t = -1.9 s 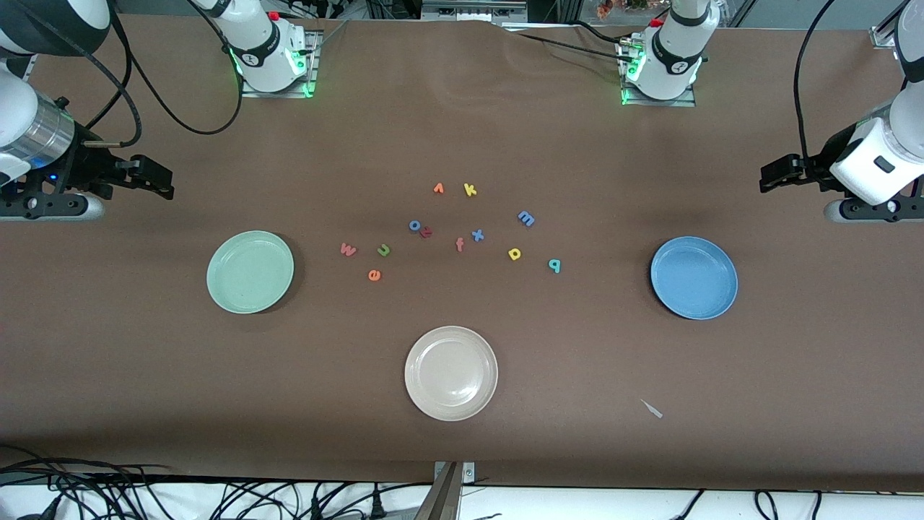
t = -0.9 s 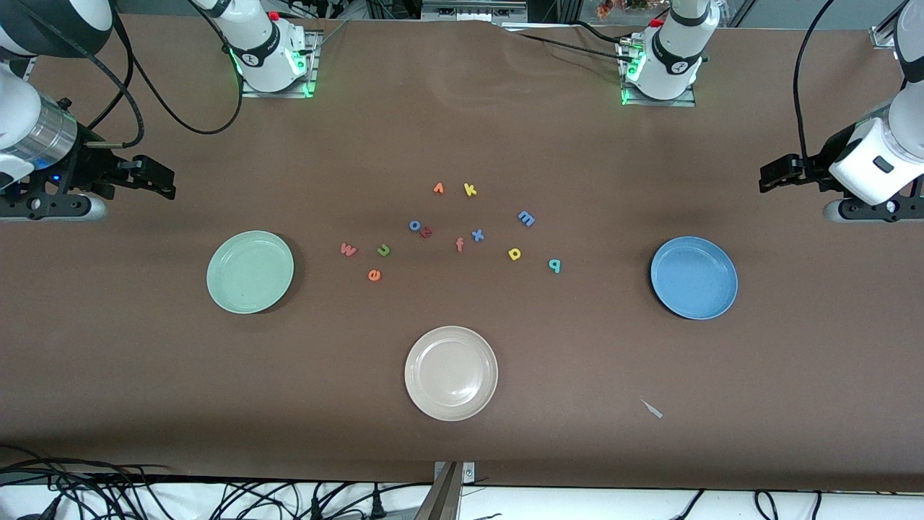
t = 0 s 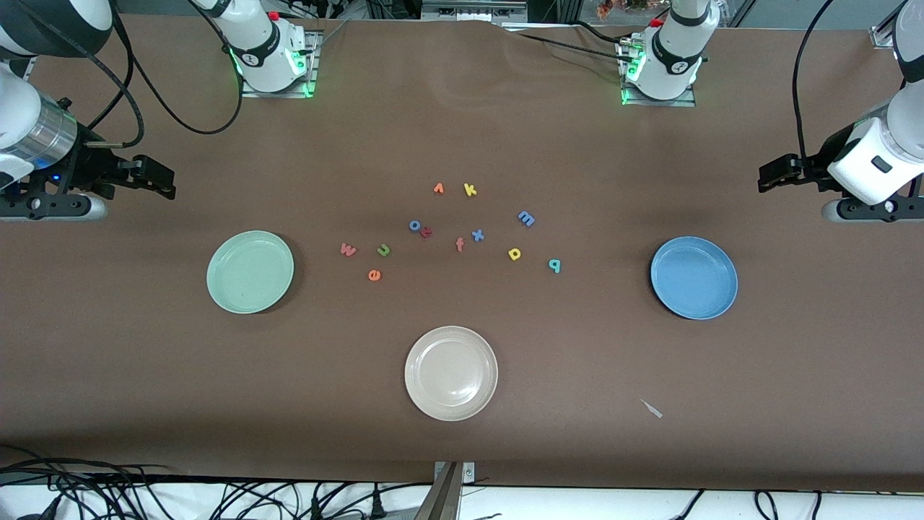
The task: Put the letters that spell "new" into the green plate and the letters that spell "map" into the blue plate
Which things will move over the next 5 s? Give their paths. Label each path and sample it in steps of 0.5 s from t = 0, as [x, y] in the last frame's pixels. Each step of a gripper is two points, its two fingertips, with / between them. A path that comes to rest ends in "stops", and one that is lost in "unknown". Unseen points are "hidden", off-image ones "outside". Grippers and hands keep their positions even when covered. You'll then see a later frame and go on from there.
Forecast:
robot's right gripper: [115, 194]/[171, 194] [115, 194]/[171, 194] [115, 194]/[171, 194] [116, 194]/[171, 194] [117, 194]/[172, 194] [118, 194]/[173, 194] [133, 196]/[187, 196] [149, 206]/[197, 207] [187, 212]/[232, 218] [246, 217]/[285, 228] [295, 223]/[329, 237]

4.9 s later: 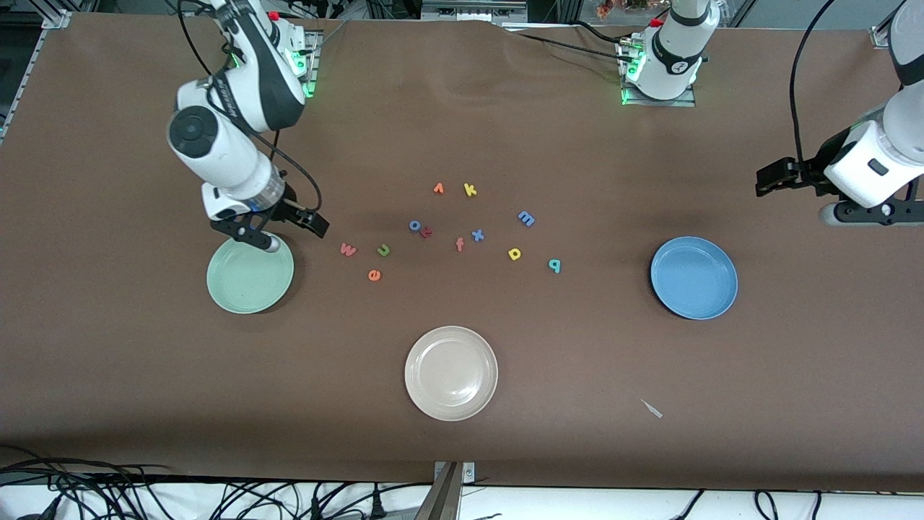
robot's left gripper: [757, 191]/[812, 191] [679, 215]/[729, 223] [587, 234]/[630, 247] [537, 246]/[575, 255] [535, 256]/[571, 264] [538, 257]/[566, 264] [544, 262]/[560, 265] [556, 266]/[567, 269] [620, 266]/[631, 271] [636, 265]/[647, 271] [636, 265]/[647, 271]
robot's right gripper: [285, 220]/[320, 234] [309, 234]/[342, 247] [323, 238]/[356, 249] [324, 243]/[357, 253] [328, 244]/[357, 253] [330, 248]/[356, 256] [331, 251]/[354, 258] [334, 253]/[353, 260] stops

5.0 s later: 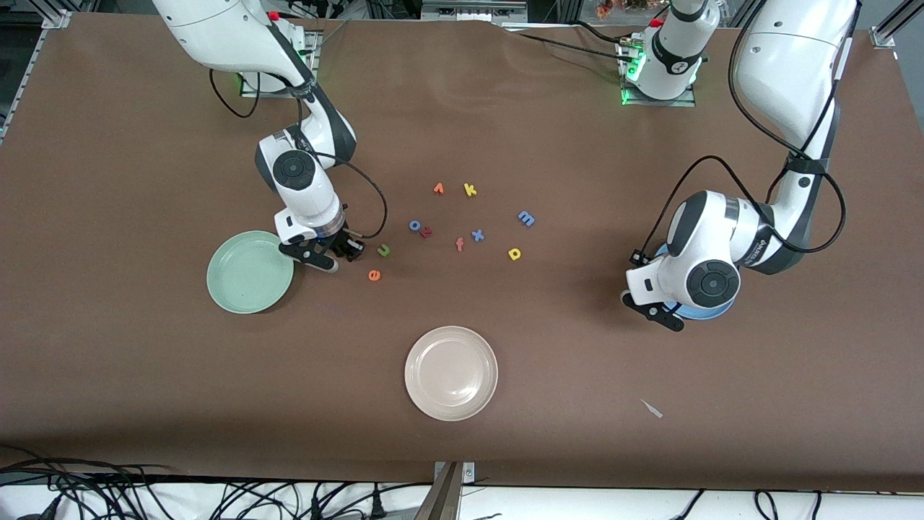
salmon red letter w: [346, 250] hidden hidden hidden [254, 277] stops
robot's left gripper: [636, 265]/[647, 271] [645, 265]/[656, 271] [645, 265]/[655, 270] [682, 269]/[693, 275] [678, 265]/[692, 273] [651, 264]/[689, 280] [576, 262]/[616, 263] [514, 250]/[549, 239] [501, 255]/[532, 240] [499, 260]/[523, 248] [505, 262]/[523, 253]
robot's right gripper: [340, 255]/[350, 259] [338, 257]/[348, 261] [319, 259]/[330, 262] [252, 267]/[265, 268] [227, 263]/[250, 265] [252, 257]/[284, 262] [311, 255]/[345, 263] [339, 269]/[376, 275] [349, 275]/[385, 279] [351, 275]/[383, 279] [358, 274]/[386, 279]

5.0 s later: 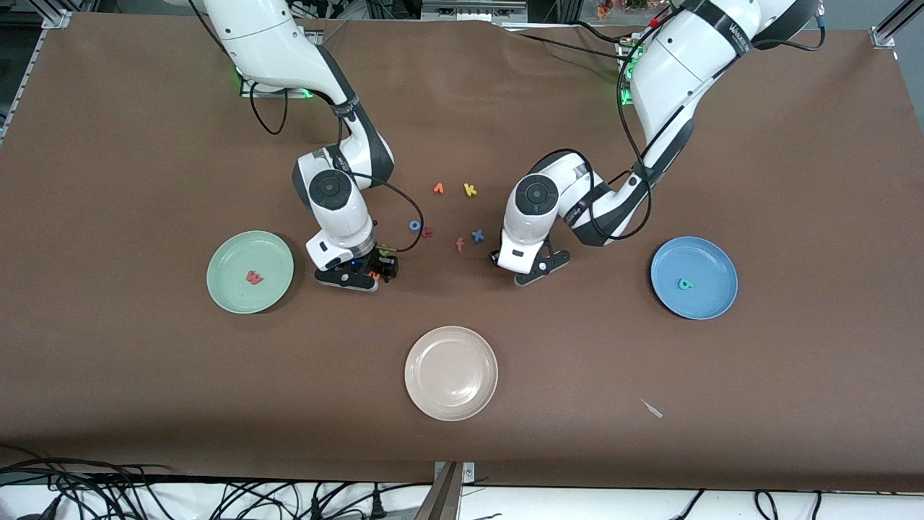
orange letter e: [374, 274] hidden hidden hidden hidden [270, 263] stops
robot's left gripper: [505, 262]/[523, 253] [509, 260]/[518, 256] [539, 261]/[550, 258] [627, 268]/[639, 270] [684, 266]/[694, 271] [665, 259]/[691, 271] [596, 241]/[634, 246] [551, 225]/[587, 220] [524, 220]/[556, 205] [512, 220]/[540, 202] [515, 221]/[534, 207]
robot's right gripper: [358, 274]/[386, 279] [362, 276]/[383, 280] [367, 278]/[377, 280] [345, 278]/[356, 279] [273, 275]/[285, 275] [248, 260]/[261, 260] [239, 258]/[272, 259] [295, 250]/[328, 257] [357, 235]/[385, 249] [367, 240]/[393, 254] [373, 244]/[391, 253]

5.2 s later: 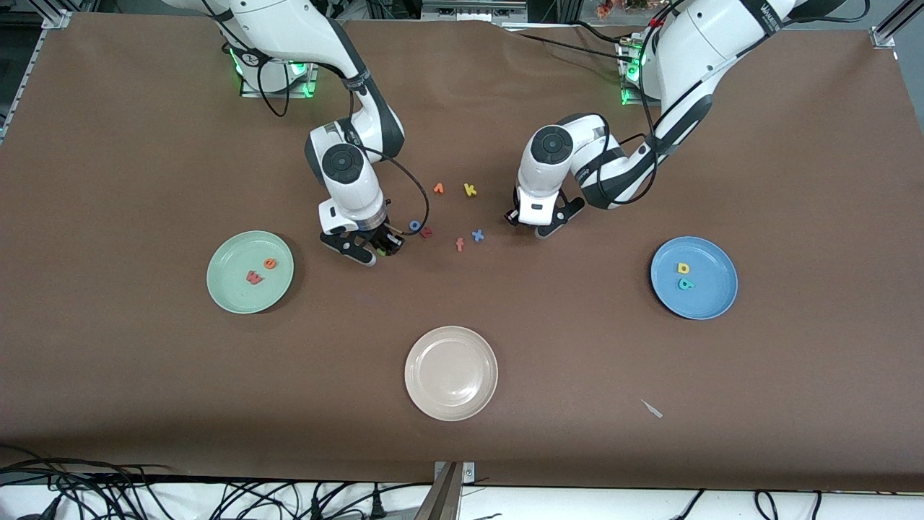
green letter n: [383, 250] [370, 257] [290, 246] [210, 234] [251, 246] [270, 251] stops
robot's left gripper: [520, 220]/[530, 213] [533, 230]/[542, 224] [585, 243]/[596, 239] [663, 258]/[675, 258] [678, 263]/[702, 268] [687, 268]/[729, 276] [721, 269]/[767, 273] [738, 267]/[784, 261] [775, 233]/[826, 226] [764, 202]/[818, 197] [768, 201]/[824, 202]
robot's right gripper: [377, 246]/[389, 252] [366, 253]/[375, 258] [284, 250]/[295, 253] [205, 230]/[217, 231] [212, 233]/[229, 235] [201, 235]/[239, 238] [189, 238]/[232, 239] [158, 236]/[208, 235] [131, 204]/[181, 201] [115, 186]/[167, 182] [105, 194]/[158, 190]

